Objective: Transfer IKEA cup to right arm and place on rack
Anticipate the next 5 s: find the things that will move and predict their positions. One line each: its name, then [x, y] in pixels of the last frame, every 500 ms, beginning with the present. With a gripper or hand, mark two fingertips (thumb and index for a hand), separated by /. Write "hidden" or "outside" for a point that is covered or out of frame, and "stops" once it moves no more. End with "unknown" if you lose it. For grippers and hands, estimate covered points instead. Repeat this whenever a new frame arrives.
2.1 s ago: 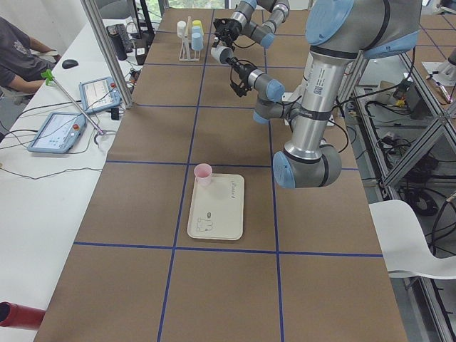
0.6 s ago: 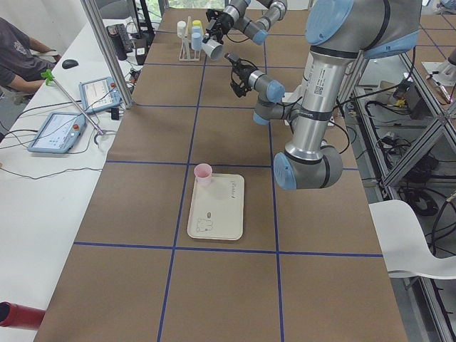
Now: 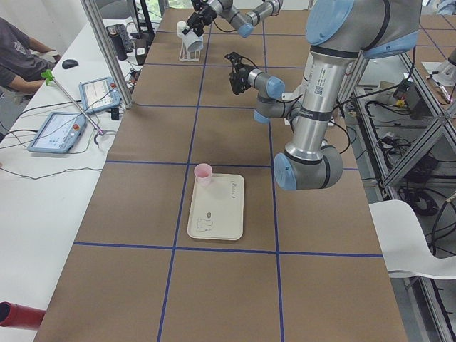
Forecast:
grey cup: [192, 41] [179, 32] [175, 25] [173, 18] [175, 14] [174, 16] [176, 20] [177, 25] stops
robot's left gripper: [230, 72]/[226, 56] [221, 70]/[218, 51] [203, 82]/[199, 62] [199, 93]/[195, 75] [199, 104]/[196, 87] stops
robot's right gripper: [184, 35]/[187, 42] [171, 27]/[175, 30] [164, 18]/[168, 18] [167, 16]/[171, 12] [169, 12]/[173, 7] [167, 15]/[171, 9] [170, 22]/[173, 16] [172, 26]/[175, 20] stops

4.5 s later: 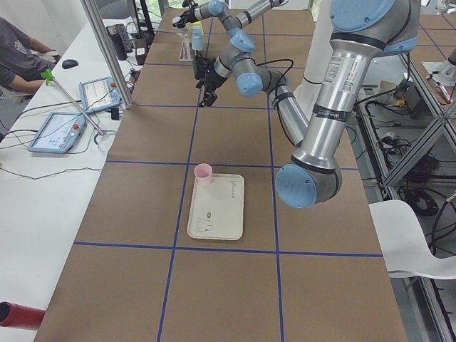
person's left hand: [57, 53]/[61, 58] [57, 53]/[61, 58] [57, 53]/[61, 58] [57, 53]/[61, 58] [57, 53]/[61, 58] [57, 53]/[61, 58] [60, 50]/[64, 52] [64, 47]/[69, 47] [68, 44]/[73, 41] [49, 33]/[50, 29] [26, 21]/[23, 16]
robot's left gripper: [200, 106]/[197, 89] [200, 106]/[197, 89] [200, 106]/[198, 89] [200, 105]/[198, 88] [200, 104]/[198, 87] [200, 104]/[198, 87] [201, 104]/[198, 87] [201, 105]/[199, 88] [195, 112]/[195, 96] [196, 124]/[197, 110] [197, 141]/[199, 126]
robot's right gripper: [174, 26]/[177, 20] [174, 28]/[178, 21] [175, 28]/[178, 22] [176, 28]/[180, 22] [176, 25]/[180, 19] [176, 25]/[181, 17] [176, 25]/[181, 16] [173, 19]/[178, 12] [172, 13]/[177, 9] [178, 18]/[184, 18] [182, 26]/[189, 31]

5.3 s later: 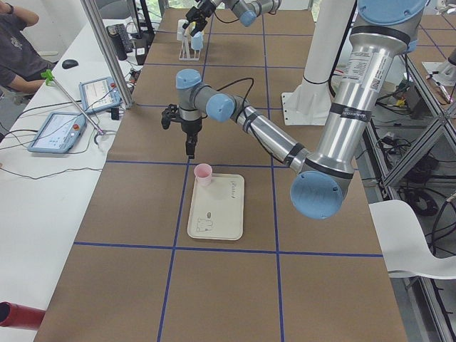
pink cup: [203, 174] [203, 174] [203, 174] [203, 174] [203, 174] [203, 174] [204, 175] [198, 165] [188, 146] [177, 127] [178, 114]
person's left hand: [10, 12]/[4, 8] [10, 12]/[4, 8] [10, 12]/[4, 8] [9, 11]/[3, 6] [27, 26]/[24, 24] [56, 52]/[60, 55] stops
robot's left gripper: [192, 157]/[196, 142] [187, 172]/[191, 156] [190, 181]/[194, 164] [194, 185]/[197, 169] [200, 185]/[203, 169] [202, 186]/[204, 174] [203, 182]/[203, 179] [203, 176]/[203, 176] [195, 160]/[195, 160] [183, 132]/[182, 132] [176, 123]/[176, 123]
robot's right gripper: [184, 30]/[191, 36] [184, 32]/[191, 39] [184, 35]/[191, 42] [184, 36]/[191, 43] [185, 36]/[192, 43] [185, 37]/[192, 43] [185, 37]/[192, 43] [185, 36]/[192, 43] [186, 37]/[193, 44] stops

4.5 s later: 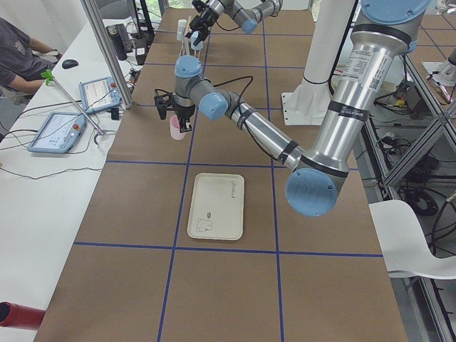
pink cup: [177, 128] [178, 114] [179, 101] [183, 88] [193, 76] [197, 68] [195, 65] [196, 64] [198, 63] [199, 61] [201, 59]
robot's left gripper: [183, 132]/[183, 132] [176, 123]/[176, 123] [181, 111]/[180, 110] [188, 96]/[188, 95] [200, 82]/[200, 82] [205, 70]/[205, 70] [203, 68]/[203, 68] [202, 69]/[202, 69] [205, 69]/[204, 69] [207, 66]/[206, 66] [208, 65]/[208, 65]
robot's right gripper: [187, 39]/[194, 46] [188, 38]/[194, 46] [189, 37]/[195, 46] [191, 36]/[198, 48] [195, 38]/[201, 52] [198, 41]/[204, 56] [200, 45]/[206, 60] [199, 46]/[205, 61] [200, 50]/[206, 64] stops

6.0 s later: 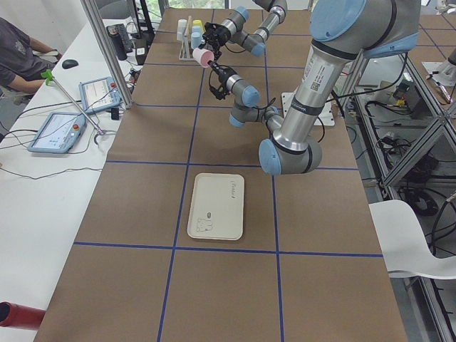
pink cup: [203, 57] [203, 57] [204, 57] [204, 57] [206, 57] [208, 56] [207, 55] [204, 53] [193, 46] [182, 39] [172, 31]
robot's left gripper: [209, 62]/[209, 62] [210, 63]/[210, 62] [210, 62]/[210, 62] [210, 62]/[210, 62] [213, 63]/[213, 63] [214, 62]/[214, 62] [215, 64]/[213, 61] [219, 69]/[211, 58] [218, 70]/[211, 58] [218, 70]/[213, 53] [214, 69]/[210, 49]
robot's right gripper: [200, 50]/[206, 63] [200, 50]/[206, 63] [199, 49]/[205, 63] [199, 49]/[205, 63] [199, 49]/[205, 63] [199, 49]/[205, 63] [199, 52]/[203, 62] [196, 49]/[200, 60] [183, 39]/[187, 49] [170, 34]/[175, 40] [163, 29]/[168, 32]

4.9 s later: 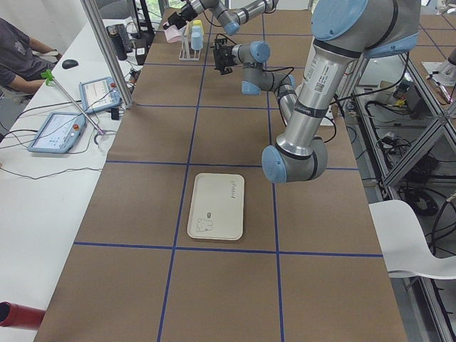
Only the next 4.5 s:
pink cup: [173, 33] [167, 25] [168, 22] [169, 21] [172, 23] [174, 26] [176, 29] [178, 31] [178, 34] [179, 37]
robot's left gripper: [215, 68]/[212, 48] [201, 79]/[198, 59] [193, 97]/[190, 79] [192, 111]/[190, 93] stops
robot's right gripper: [164, 30]/[169, 33] [159, 23]/[163, 22] [157, 20]/[161, 15] [163, 23]/[167, 17] [167, 26]/[170, 20] [169, 29]/[173, 23] [171, 31]/[174, 25] [172, 33]/[175, 27] [171, 32]/[175, 23] [168, 18]/[171, 9]

